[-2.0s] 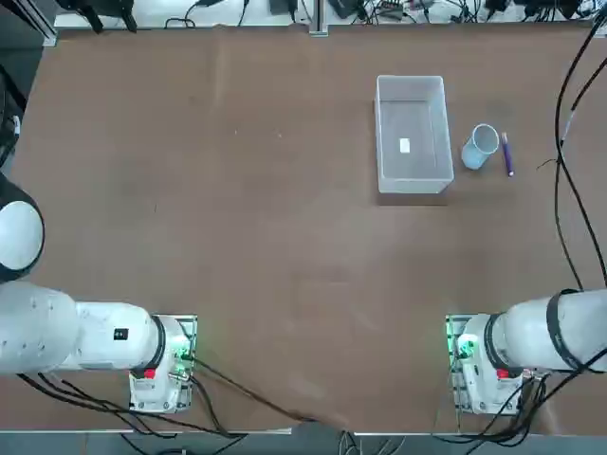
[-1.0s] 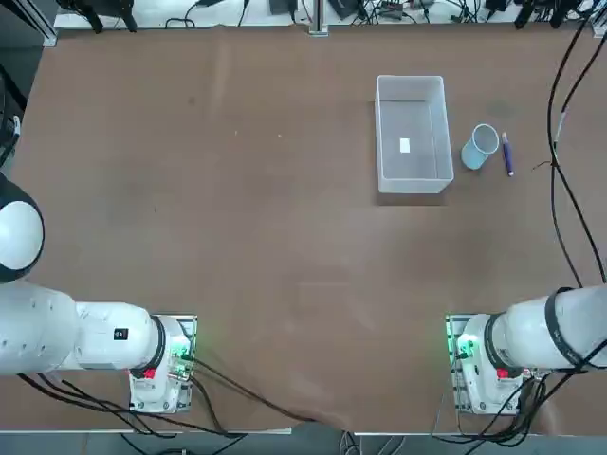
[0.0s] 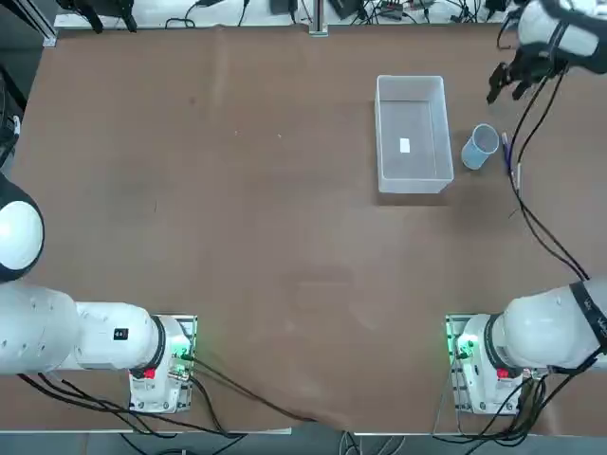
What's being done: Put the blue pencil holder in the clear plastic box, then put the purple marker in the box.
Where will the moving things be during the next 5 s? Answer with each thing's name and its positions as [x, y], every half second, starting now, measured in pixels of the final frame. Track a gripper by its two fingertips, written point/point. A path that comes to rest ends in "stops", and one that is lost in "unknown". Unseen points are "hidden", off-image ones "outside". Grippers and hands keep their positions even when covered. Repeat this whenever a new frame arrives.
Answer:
blue pencil holder: [480, 147] [480, 147] [480, 147] [480, 140] [479, 113] [478, 85] [444, 77] [403, 100] [396, 118] [398, 124] [396, 127]
right gripper: [489, 102]/[515, 99] [481, 130]/[503, 128] [487, 140]/[507, 137] [487, 137]/[501, 135] [488, 111]/[499, 109] [489, 84]/[497, 83] [454, 77]/[460, 77] [414, 100]/[419, 101] [405, 118]/[411, 119] [407, 123]/[412, 124] [405, 126]/[410, 127]

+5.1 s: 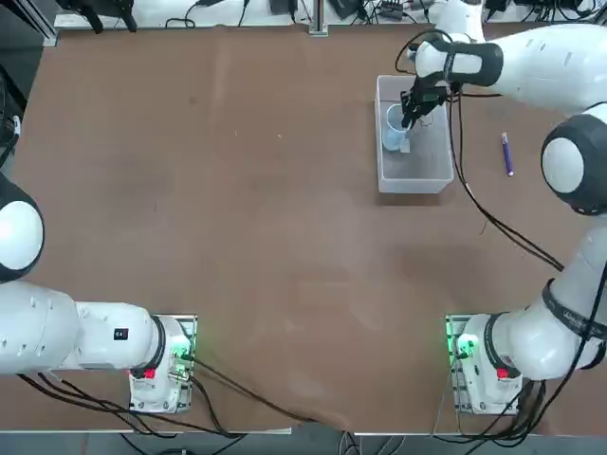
right gripper: [404, 126]/[410, 127] [402, 127]/[410, 128] [411, 116]/[424, 118] [431, 95]/[451, 98] [451, 85]/[475, 88] [472, 104]/[495, 107] [493, 124]/[514, 126] [503, 140]/[522, 143] [502, 151]/[519, 153] [502, 155]/[515, 157] [504, 153]/[514, 155]

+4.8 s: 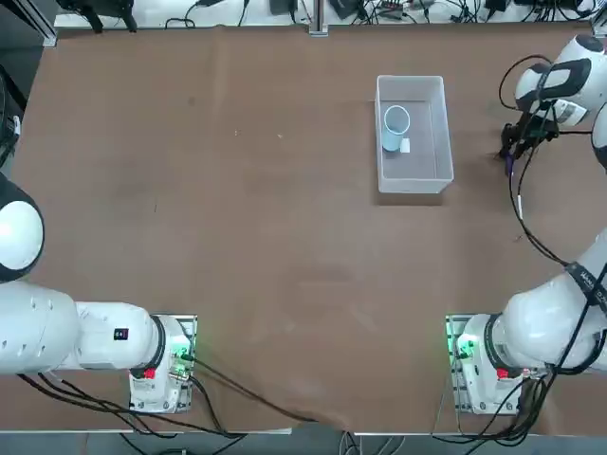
purple marker: [507, 155] [510, 148] [513, 142] [513, 120] [485, 102] [442, 113] [437, 122] [429, 130] [424, 140] stops
right gripper: [503, 156]/[513, 158] [505, 150]/[515, 152] [508, 144]/[516, 145] [508, 122]/[515, 123] [480, 105]/[488, 106] [437, 117]/[445, 118] [433, 126]/[440, 128] [425, 132]/[433, 134] [420, 141]/[428, 143] [418, 143]/[428, 144] [413, 132]/[432, 132]

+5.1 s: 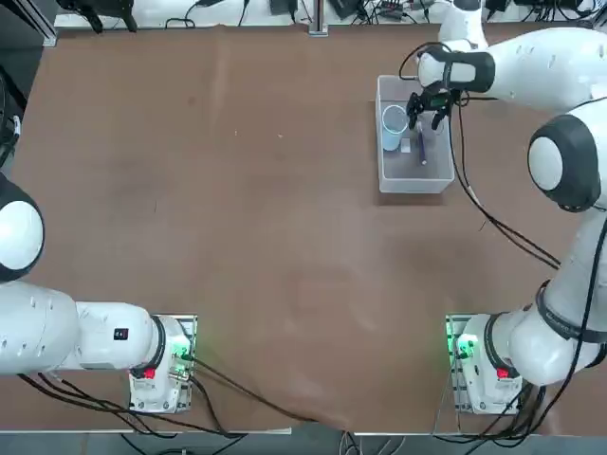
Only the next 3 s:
right gripper: [412, 128]/[433, 129] [418, 100]/[443, 100] [441, 54]/[469, 57] [497, 20]/[531, 23] [531, 9]/[569, 11] outside [540, 21]/[579, 22]

